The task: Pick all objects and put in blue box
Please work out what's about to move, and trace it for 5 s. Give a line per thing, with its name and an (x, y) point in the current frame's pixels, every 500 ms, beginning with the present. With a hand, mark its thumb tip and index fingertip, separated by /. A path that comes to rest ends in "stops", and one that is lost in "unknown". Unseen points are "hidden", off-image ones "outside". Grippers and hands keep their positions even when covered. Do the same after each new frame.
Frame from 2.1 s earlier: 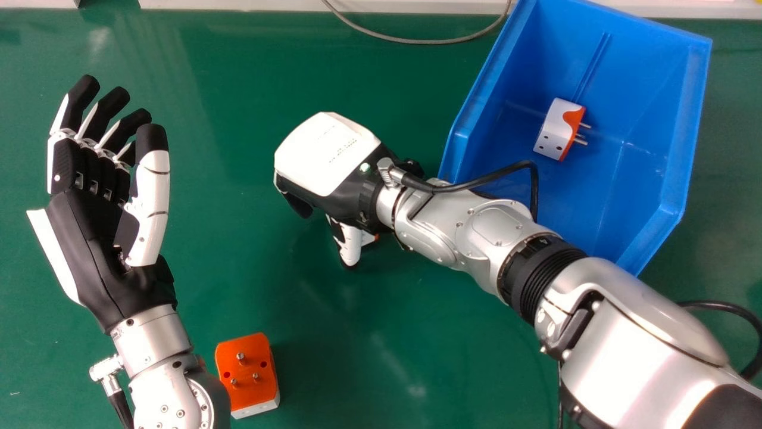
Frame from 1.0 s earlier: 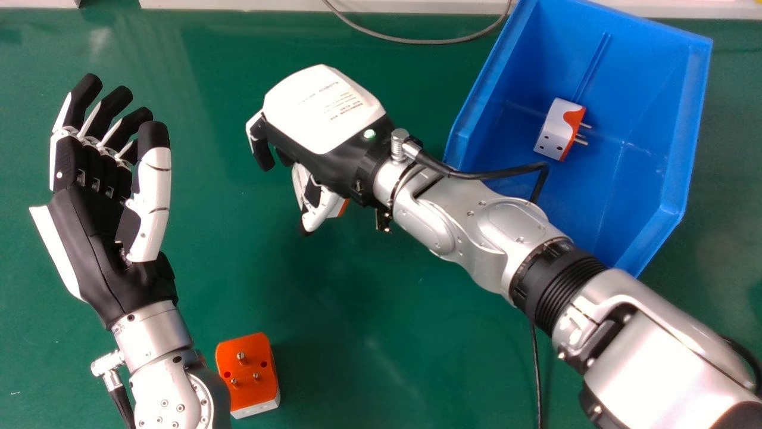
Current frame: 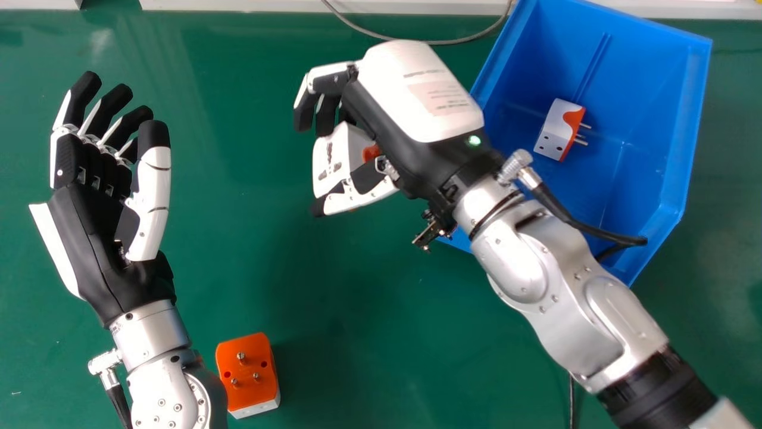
white and orange plug adapter: (348, 162) (370, 118) (405, 74) (493, 45) (561, 50) (584, 75) (591, 113) (589, 123) (591, 132) (580, 155) (567, 177)
left robot hand: (154, 125)/(146, 112) (157, 124)/(149, 111) (160, 124)/(151, 110) (159, 124)/(150, 111) (159, 126)/(151, 112) (161, 126)/(153, 112) (163, 126)/(156, 112) (165, 126)/(158, 112) stops
right robot hand: (317, 210)/(301, 127) (331, 168)/(328, 71) (358, 124)/(366, 20) (436, 86)/(464, 0) (501, 81)/(553, 5) (527, 94)/(587, 23) (539, 124)/(589, 52) (535, 132)/(582, 59) (538, 143)/(581, 67) (536, 155)/(582, 52) (533, 159)/(593, 25)

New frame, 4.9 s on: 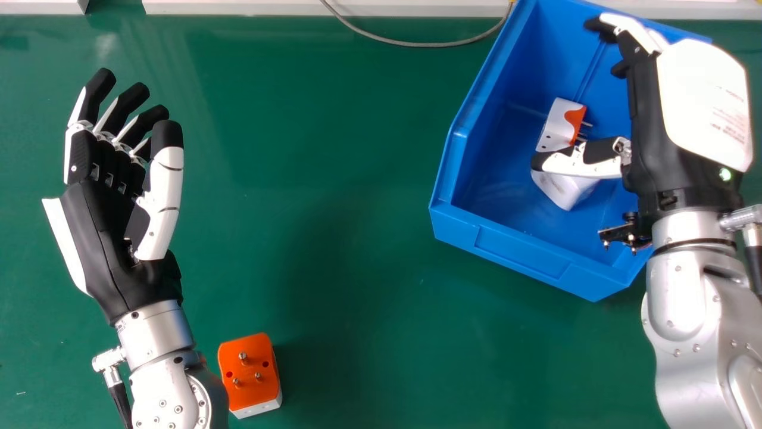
left robot hand: (168, 125)/(162, 112) (167, 126)/(161, 113) (161, 130)/(156, 114) (160, 132)/(154, 116) (161, 131)/(155, 117) (161, 129)/(155, 116) (158, 126)/(152, 112) (156, 124)/(150, 111) (147, 126)/(141, 111) stops
right robot hand: (535, 162)/(587, 24) (527, 149)/(616, 29) (432, 169)/(535, 42) (351, 313)/(349, 118) (335, 387)/(283, 199) (336, 427)/(257, 274) (316, 428)/(212, 324) (298, 428)/(188, 344) (295, 422)/(194, 315) (292, 419)/(190, 321) (291, 419)/(187, 330)

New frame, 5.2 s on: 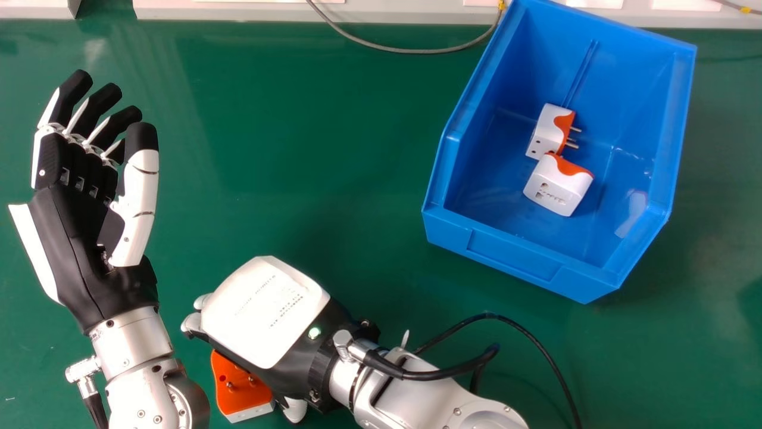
white and orange plug adapter: (248, 375) (248, 375) (248, 375) (248, 375) (248, 375) (248, 375) (248, 375) (248, 375) (246, 380) (245, 384) (259, 362)
right robot hand: (290, 419)/(187, 332) (288, 423)/(188, 330) (287, 426)/(189, 327) (285, 428)/(190, 324) (282, 428)/(190, 332) (277, 428)/(196, 322) (270, 428)/(192, 325) (263, 428)/(188, 329) (251, 428)/(187, 344) (239, 428)/(185, 360) (240, 406)/(203, 341)

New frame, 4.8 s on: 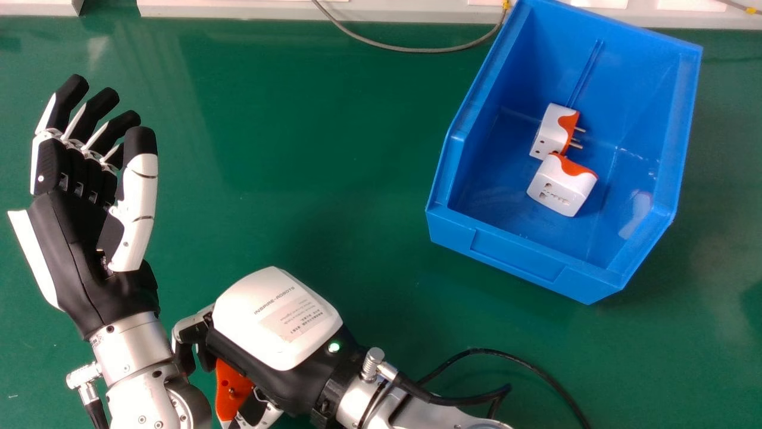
white and orange plug adapter: (244, 386) (280, 326) (317, 263) (356, 188) (429, 131) (511, 79) (557, 50) (612, 26) (594, 62) (578, 110) (572, 136)
left robot hand: (141, 131)/(133, 117) (143, 129)/(136, 115) (145, 128)/(139, 115) (150, 131)/(144, 117) (149, 131)/(144, 118) (146, 131)/(142, 118) (146, 131)/(142, 117) (147, 128)/(142, 115) (151, 125)/(145, 112) (154, 123)/(148, 110) (158, 123)/(152, 110)
right robot hand: (232, 428)/(185, 369) (253, 372)/(232, 298) (275, 312)/(278, 224) (304, 239)/(323, 141) (369, 176)/(408, 74) (443, 117)/(504, 12) (482, 85)/(550, 0) (539, 56)/(605, 0) (535, 92)/(589, 10) (528, 143)/(556, 58) (530, 173)/(544, 87)

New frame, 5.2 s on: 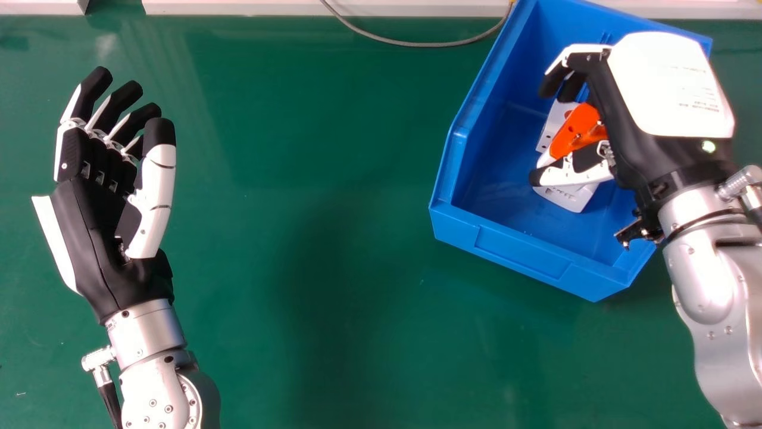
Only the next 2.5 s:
white and orange plug adapter: (564, 182) (574, 169) stops
white and orange plug adapter: (573, 141) (517, 176) (513, 167) stops
right robot hand: (533, 179)/(544, 93) (537, 188)/(548, 51) (511, 160)/(577, 0) (538, 158)/(590, 41) (566, 157)/(603, 82) (593, 156)/(616, 123)

